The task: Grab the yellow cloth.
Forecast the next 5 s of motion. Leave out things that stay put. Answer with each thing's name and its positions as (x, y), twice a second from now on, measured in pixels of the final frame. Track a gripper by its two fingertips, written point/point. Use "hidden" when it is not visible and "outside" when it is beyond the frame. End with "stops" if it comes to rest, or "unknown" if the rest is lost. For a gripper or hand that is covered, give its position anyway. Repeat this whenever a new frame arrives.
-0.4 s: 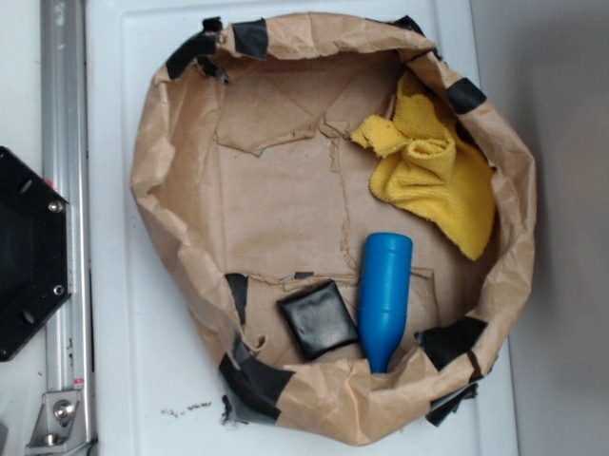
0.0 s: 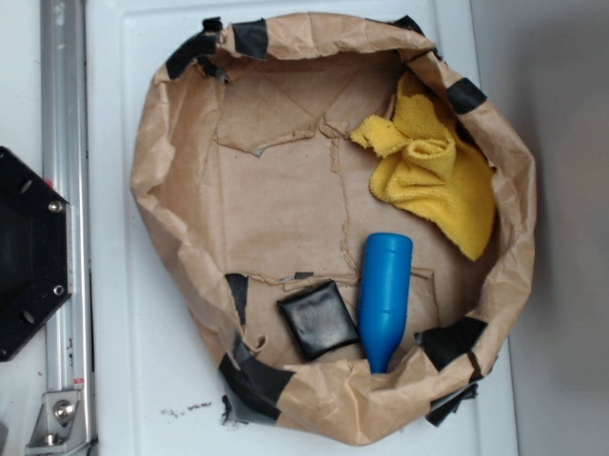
yellow cloth: (431, 167) (431, 167) (431, 167) (431, 167) (431, 167) (431, 167) (431, 167) (431, 167) (434, 166) (439, 165) (443, 161)
blue plastic bottle: (383, 299) (383, 299) (383, 299) (383, 299) (383, 299) (383, 299) (383, 299) (383, 299) (372, 297) (358, 294) (355, 294)
black robot gripper: outside outside (325, 255)/(331, 52) (347, 252)/(351, 60) (363, 250)/(365, 73) (356, 244)/(359, 76) (390, 236)/(392, 76) (411, 239)/(413, 82) (421, 233)/(424, 93) (432, 222)/(436, 104) (441, 192)/(443, 131)

